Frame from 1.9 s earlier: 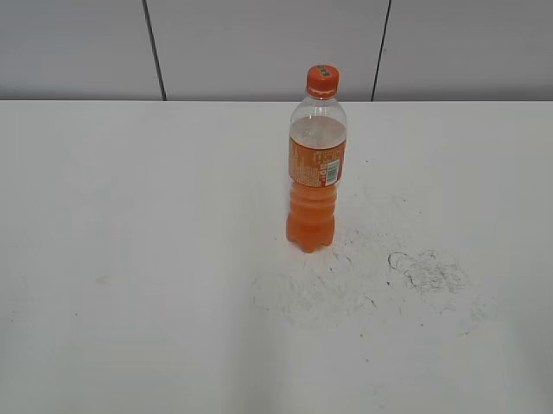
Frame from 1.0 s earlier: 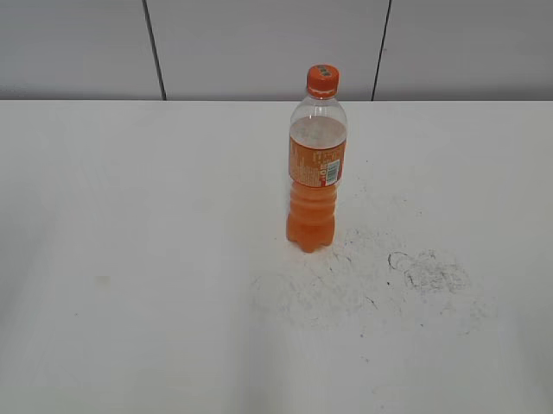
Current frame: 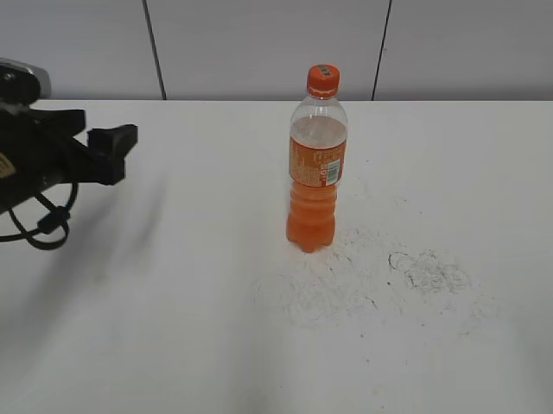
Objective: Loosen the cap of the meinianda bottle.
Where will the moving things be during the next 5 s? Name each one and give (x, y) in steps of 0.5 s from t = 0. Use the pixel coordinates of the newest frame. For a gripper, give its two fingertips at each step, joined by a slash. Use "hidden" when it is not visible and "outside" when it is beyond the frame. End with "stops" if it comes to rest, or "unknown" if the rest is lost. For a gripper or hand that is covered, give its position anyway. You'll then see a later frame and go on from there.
robot's left gripper: (93, 120)/(138, 135) (206, 151)/(228, 175) (242, 182)/(249, 211) (270, 187)/(280, 219) (303, 193)/(312, 227) (325, 199)/(335, 233) (328, 202)/(337, 230) (328, 204)/(337, 231) (330, 205)/(337, 233) (330, 208)/(337, 237) (331, 210)/(337, 239)
robot's right gripper: outside outside outside outside outside outside outside outside outside (509, 132)/(540, 137) (371, 58)/(404, 65)

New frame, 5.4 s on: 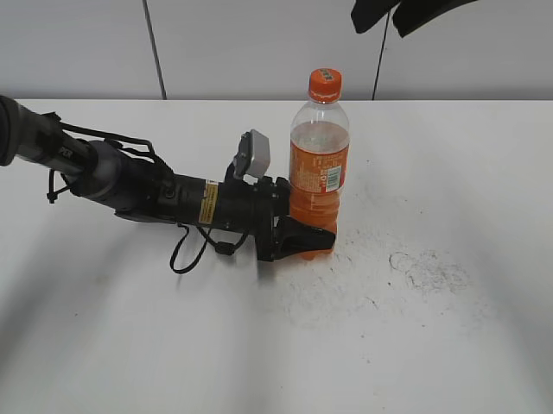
robot's right gripper: (356, 31)/(389, 35) (330, 43)/(361, 49) (328, 59)/(359, 63) (316, 92)/(345, 89) (317, 95)/(341, 91) (323, 100)/(332, 86) (315, 103)/(339, 82) (314, 93)/(336, 91) (320, 99)/(327, 85) (297, 92)/(333, 82) (314, 92)/(333, 89)

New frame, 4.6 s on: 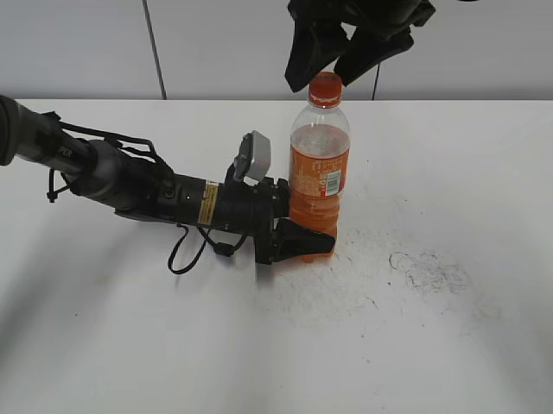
robot's right gripper: (295, 85)/(333, 82) (315, 93)/(332, 88) (315, 100)/(323, 80) (304, 85)/(337, 83) (315, 94)/(334, 90) (322, 100)/(326, 83) (298, 80)/(338, 77) (311, 90)/(330, 85) (315, 95)/(320, 78) stops

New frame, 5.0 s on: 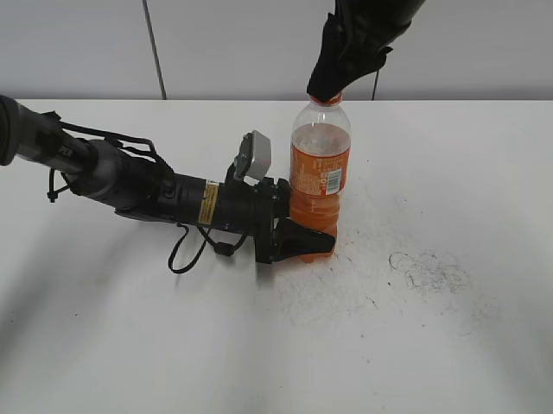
orange soda bottle: (318, 172) (318, 172) (318, 172) (318, 172) (318, 172) (318, 172) (318, 172) (318, 172) (314, 171) (309, 169) (307, 168)
orange bottle cap: (327, 85) (331, 79) (349, 52) (428, 123) (419, 213) (408, 246) (405, 254) stops
robot's left gripper: (332, 213)/(336, 243) (332, 213)/(336, 243) (332, 213)/(336, 243) (332, 213)/(336, 243) (332, 213)/(336, 243) (332, 213)/(336, 243) (332, 213)/(336, 243) (332, 213)/(336, 245) (309, 207)/(312, 245) (283, 202)/(284, 239) (249, 154)/(261, 182)
robot's right gripper: (317, 95)/(323, 80) (320, 91)/(326, 76) (342, 57)/(351, 43) (409, 128)/(422, 119) (402, 216)/(419, 210) (393, 252)/(411, 247) (392, 259)/(411, 254) (386, 260)/(416, 252) (386, 256)/(416, 249) (386, 257)/(416, 249) (387, 250)/(417, 242)

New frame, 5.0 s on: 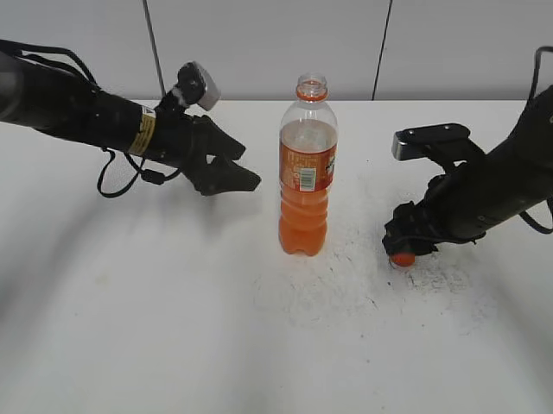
robot's left gripper: (249, 154)/(261, 182) (167, 144)/(197, 165) (98, 163)/(146, 177) (28, 143)/(87, 160) outside outside stops
robot's right gripper: (387, 250)/(417, 242) (392, 237)/(423, 228) (406, 228)/(439, 220) (464, 227)/(498, 211) outside outside stops

